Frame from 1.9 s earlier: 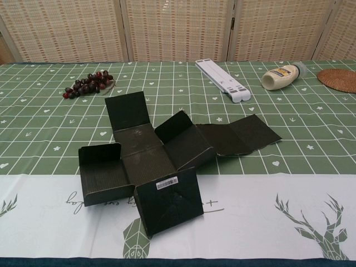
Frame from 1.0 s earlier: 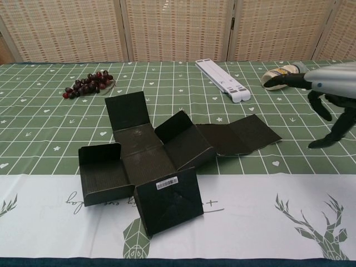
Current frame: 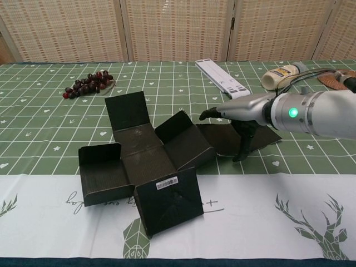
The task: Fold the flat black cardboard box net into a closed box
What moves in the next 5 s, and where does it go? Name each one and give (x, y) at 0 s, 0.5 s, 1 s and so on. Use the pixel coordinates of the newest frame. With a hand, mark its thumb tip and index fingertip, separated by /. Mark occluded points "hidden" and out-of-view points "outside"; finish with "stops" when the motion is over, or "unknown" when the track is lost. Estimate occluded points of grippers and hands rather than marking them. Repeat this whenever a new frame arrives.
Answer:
black cardboard box: (166, 157) (162, 156) (162, 147) (160, 147) (159, 147) (159, 146) (158, 148) (157, 153) (157, 159) (156, 162) (153, 162)
left robot hand: outside outside (2, 138)/(33, 76) (43, 151)/(78, 95) (62, 157)/(94, 101) (79, 162)/(110, 105) (94, 162)/(122, 98) (107, 165)/(129, 97) (112, 173)/(131, 105) (114, 179)/(133, 113) (114, 182)/(136, 120)
right robot hand: (234, 160)/(200, 118) (222, 157)/(196, 121) (218, 152)/(196, 116) (216, 153)/(195, 117) (214, 151)/(193, 115) (211, 150)/(190, 112) (206, 149)/(180, 110) (203, 146)/(168, 111) (202, 144)/(160, 115) (201, 141)/(155, 117) (197, 138)/(147, 116)

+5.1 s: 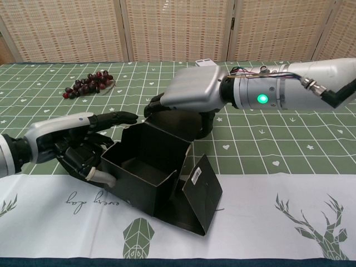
black cardboard box: (152, 161) (151, 162) (150, 161) (146, 159) (142, 159) (139, 157) (131, 143) (110, 112) (93, 82) (85, 68) (89, 78)
left robot hand: (113, 183)/(136, 121) (111, 185)/(132, 126) (111, 189)/(130, 132) (115, 185)/(131, 135) (116, 185)/(130, 140) (117, 185)/(130, 142) (108, 169)/(119, 132) (82, 127)/(92, 102) (60, 84)/(71, 71) (49, 68)/(64, 58) (53, 85)/(68, 67)
right robot hand: (196, 137)/(146, 116) (195, 137)/(142, 117) (194, 135)/(141, 114) (189, 134)/(134, 117) (184, 132)/(128, 116) (180, 130)/(119, 107) (185, 116)/(125, 77) (216, 95)/(171, 33) (213, 97)/(176, 18) (187, 93)/(157, 3) (165, 85)/(137, 0)

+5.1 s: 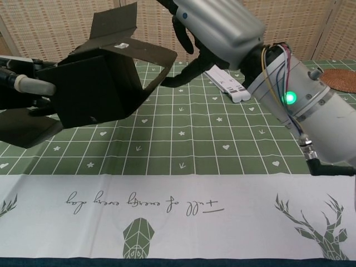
black cardboard box: (91, 81) (90, 91) (101, 113) (110, 132) (112, 143) (114, 148) (115, 150) (117, 150) stops
left robot hand: (54, 90)/(70, 70) (63, 106)/(76, 78) (78, 134)/(94, 99) (91, 160)/(108, 119) (95, 173)/(113, 130) (96, 178)/(114, 133) (98, 180)/(115, 135) (101, 180)/(119, 135) (103, 180)/(120, 136) stops
right robot hand: (161, 83)/(133, 0) (151, 91)/(108, 0) (146, 124)/(89, 50) (149, 152)/(87, 100) (150, 163)/(94, 117) (153, 174)/(95, 132) (154, 178)/(101, 142) (155, 178)/(107, 146) (155, 178)/(114, 150) (158, 177)/(129, 162) (159, 177)/(133, 165)

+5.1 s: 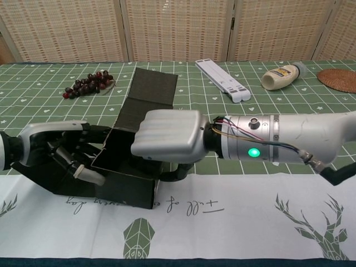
black cardboard box: (119, 151) (117, 148) (118, 148) (119, 148) (114, 148) (96, 150) (96, 150) (95, 151) (93, 147) (110, 110) (143, 54)
left robot hand: (103, 182)/(121, 138) (102, 180)/(118, 135) (89, 170)/(108, 119) (72, 156)/(93, 100) (49, 139)/(69, 83) (38, 140)/(60, 84) (35, 140)/(59, 84) (31, 139)/(55, 82) (17, 126)/(38, 70) (2, 100)/(13, 42) outside
right robot hand: (160, 177)/(133, 166) (159, 166)/(113, 146) (184, 150)/(136, 120) (207, 141)/(165, 104) (195, 152)/(161, 121) (171, 145)/(142, 110) (162, 164)/(144, 117) (147, 181)/(140, 126) (131, 179)/(127, 127) (137, 140)/(140, 99) (170, 83)/(182, 56)

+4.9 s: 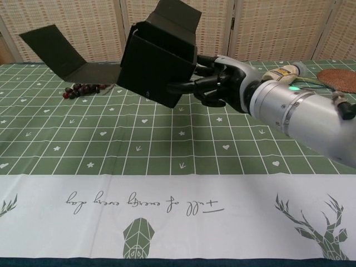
black cardboard box: (140, 59) (157, 34) (143, 47) (133, 61) (128, 72) (123, 78) (119, 81) (115, 90) (116, 104) (119, 121) (122, 135)
left robot hand: outside (20, 55)/(5, 0) (57, 49)/(51, 0) (75, 53)/(75, 0) (84, 71)/(97, 4) (87, 92)/(116, 15) (84, 101)/(105, 61) (82, 120)/(105, 83) (88, 136)/(108, 106) (95, 154)/(113, 127) (100, 170)/(116, 144)
right robot hand: (167, 88)/(178, 57) (182, 66)/(196, 51) (167, 80)/(180, 61) (152, 94)/(165, 69) (146, 106)/(156, 75) (140, 114)/(149, 77) (135, 117)/(143, 79) (132, 125)/(137, 85) (133, 138)/(134, 96) (136, 157)/(133, 113) (141, 173)/(135, 127)

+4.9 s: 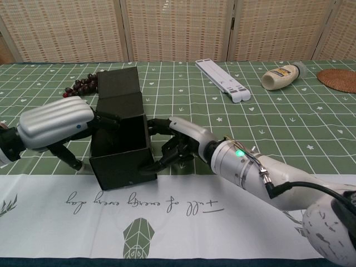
black cardboard box: (121, 135) (124, 137) (125, 139) (125, 140) (127, 141) (128, 142) (126, 137) (133, 122) (138, 126) stops
left robot hand: (100, 170)/(116, 144) (101, 171)/(117, 146) (92, 172)/(107, 147) (94, 179)/(111, 151) (98, 182)/(113, 154) (101, 183)/(114, 155) (97, 185)/(117, 154) (76, 153)/(98, 115) (60, 138)/(81, 92) (57, 146)/(75, 80) (65, 157)/(78, 102)
right robot hand: (140, 171)/(134, 127) (145, 177)/(138, 129) (146, 179)/(139, 130) (147, 181)/(139, 131) (147, 182)/(140, 133) (148, 183)/(141, 133) (147, 178)/(140, 128) (149, 159)/(147, 115) (152, 155)/(160, 103) (169, 135)/(170, 78) (191, 68)/(192, 7)

